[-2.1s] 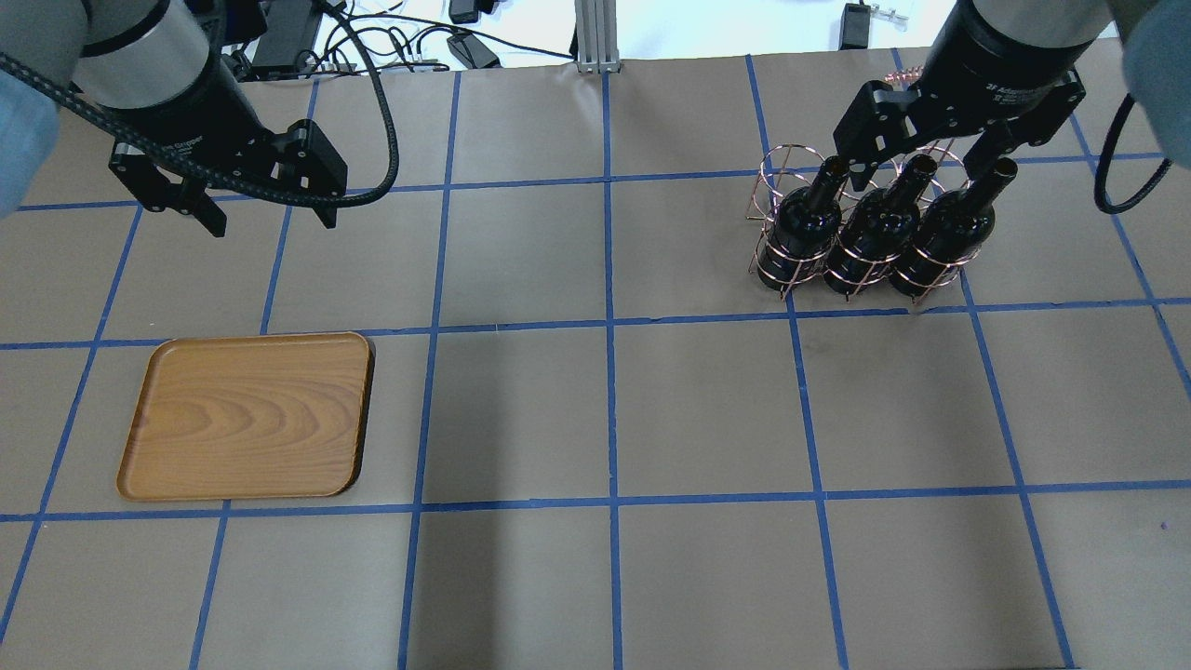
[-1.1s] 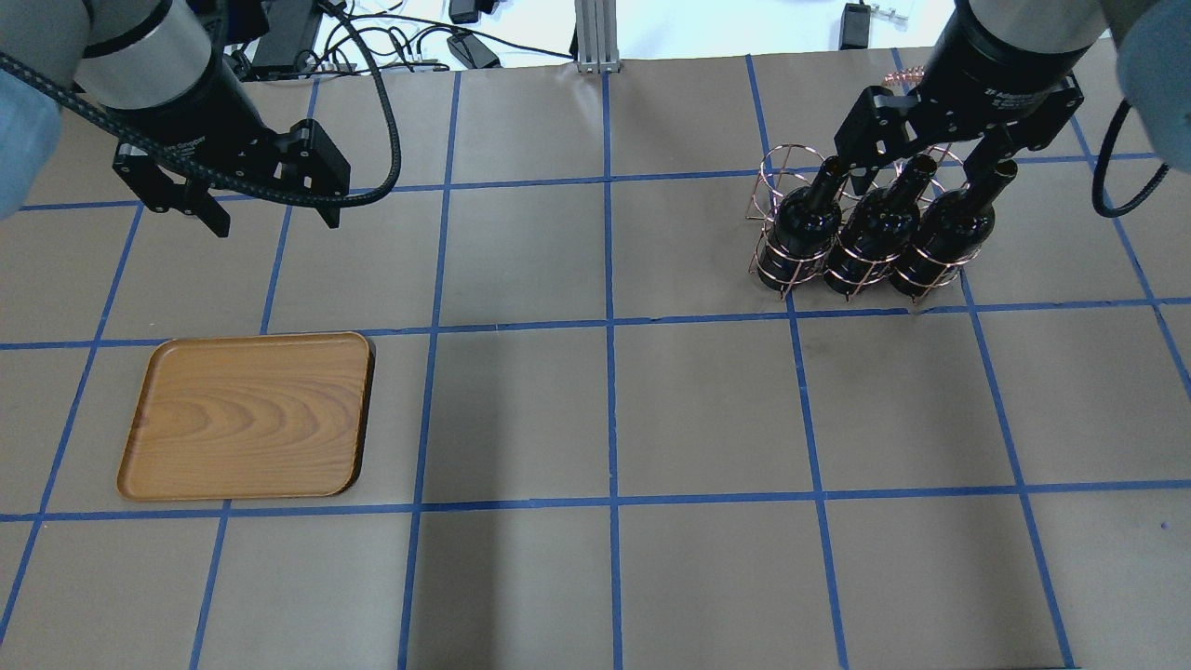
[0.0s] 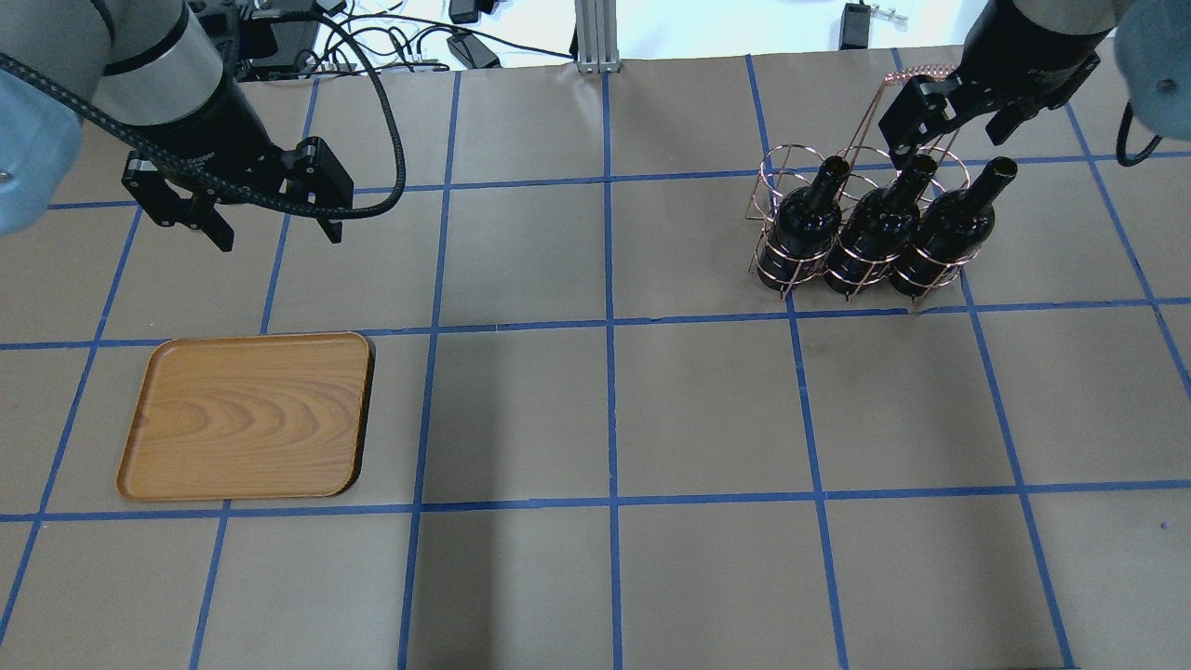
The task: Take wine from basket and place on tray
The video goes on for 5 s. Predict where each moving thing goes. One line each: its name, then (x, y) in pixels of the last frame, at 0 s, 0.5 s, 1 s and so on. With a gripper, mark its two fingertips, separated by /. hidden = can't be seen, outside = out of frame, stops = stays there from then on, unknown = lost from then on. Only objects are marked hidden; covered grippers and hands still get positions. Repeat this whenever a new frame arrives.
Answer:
dark wine bottle: (880, 227) (880, 227) (880, 227) (880, 227) (880, 227) (880, 227) (880, 227) (880, 227) (881, 223) (890, 205) (916, 205)
robot's right gripper: (899, 160)/(991, 137) (884, 168)/(964, 148) (877, 187)/(946, 170) (876, 190)/(941, 175) (887, 191)/(928, 181) (888, 191)/(929, 182) (890, 192)/(931, 182) (892, 193)/(930, 184) (898, 190)/(926, 183) (916, 157)/(946, 150) (951, 152)/(986, 144)

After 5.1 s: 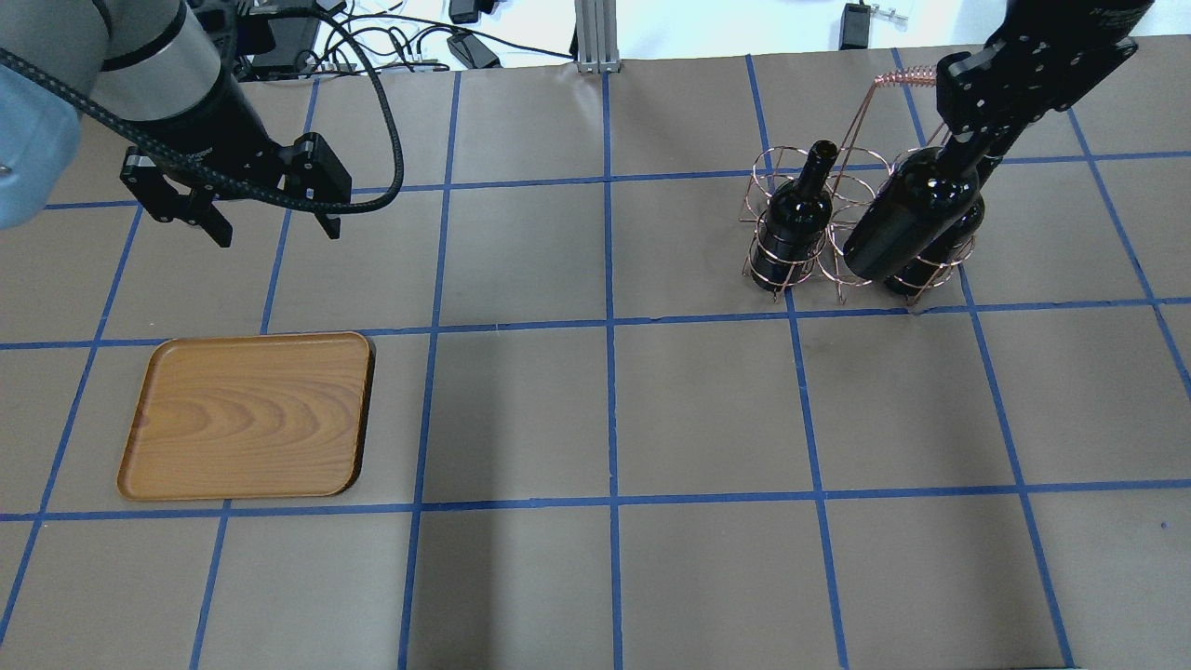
dark wine bottle: (919, 205) (891, 238) (794, 259) (665, 274) (580, 318) (500, 365) (460, 394) stops
robot's left gripper: (231, 239)/(331, 231) (215, 235)/(315, 226) (165, 217)/(265, 215) (100, 210)/(203, 210) (76, 220)/(182, 218) (77, 224)/(183, 222) (80, 227)/(185, 225) (81, 230)/(186, 228) (101, 264)/(208, 254) (222, 310)/(328, 292) (343, 364)/(437, 343)
robot's right gripper: (956, 154)/(991, 147) (920, 192)/(960, 184) (783, 221)/(823, 215) (658, 241)/(696, 236) (558, 289)/(594, 284) (477, 356)/(511, 352) (435, 388)/(467, 384) (435, 393)/(476, 387) (432, 334)/(527, 326) (559, 228)/(661, 226) (710, 152)/(812, 140)

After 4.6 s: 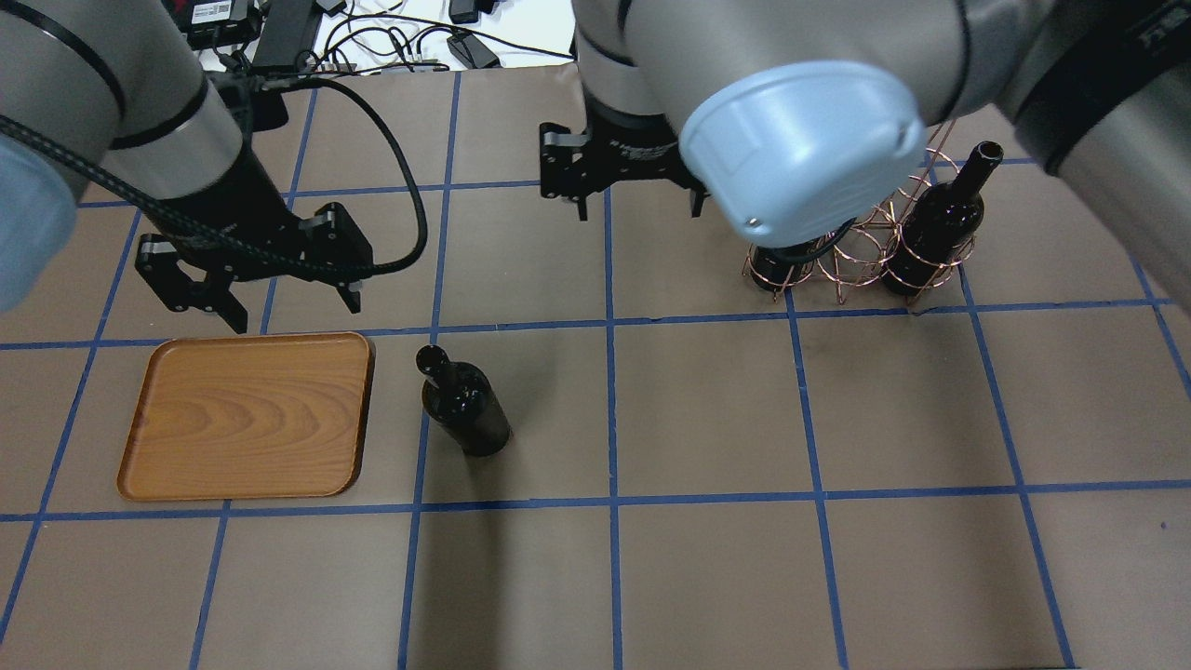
dark wine bottle: (463, 402) (463, 402) (463, 402) (463, 402) (457, 401) (354, 389) (251, 376) (199, 377) (191, 391) (186, 396) (197, 402)
robot's left gripper: (255, 328)/(358, 310) (367, 373)/(458, 353) (380, 373)/(463, 362) (401, 380)/(480, 368) (424, 376)/(459, 371) (376, 316)/(408, 316) (200, 324)/(231, 325) (101, 342)/(131, 344) (105, 362)/(133, 363) (111, 364)/(139, 365) (107, 362)/(144, 364)
robot's right gripper: (602, 204)/(703, 200) (740, 138)/(844, 127) (776, 165)/(884, 154) (793, 169)/(900, 159) (838, 152)/(945, 142) (863, 146)/(971, 140) (867, 148)/(975, 141) (865, 161)/(972, 153) (863, 169)/(970, 162) stops

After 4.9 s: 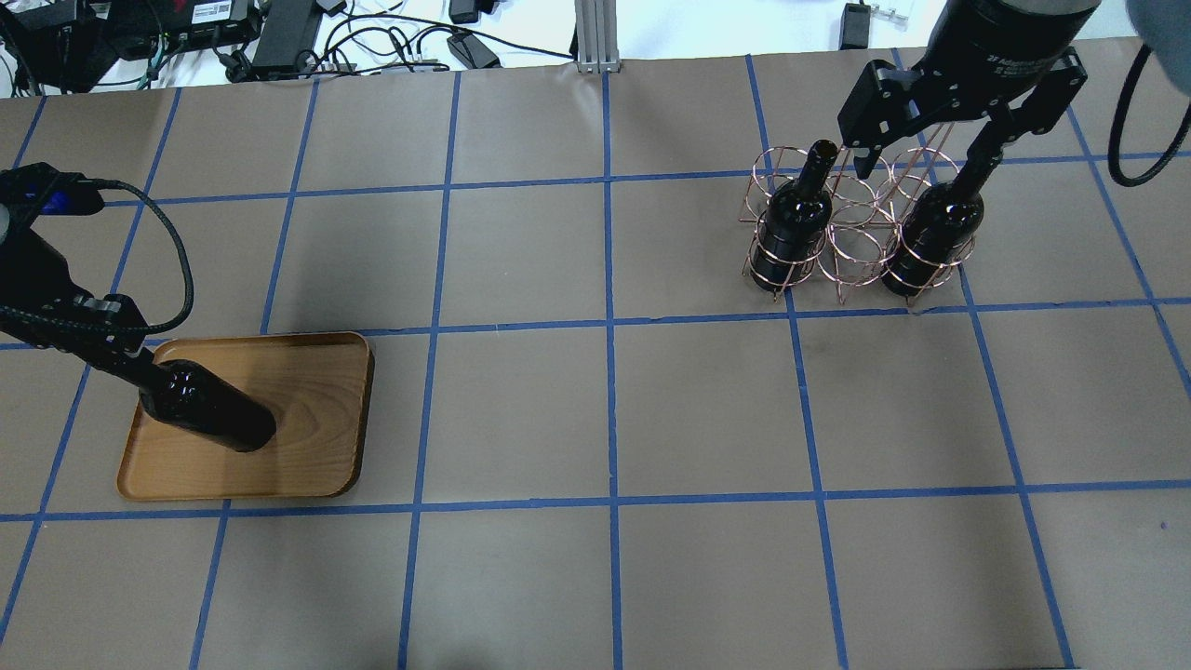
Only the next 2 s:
robot's left gripper: (110, 363)/(142, 364) (81, 339)/(147, 340) (67, 220)/(168, 210) (172, 185)/(277, 174) (219, 182)/(321, 169)

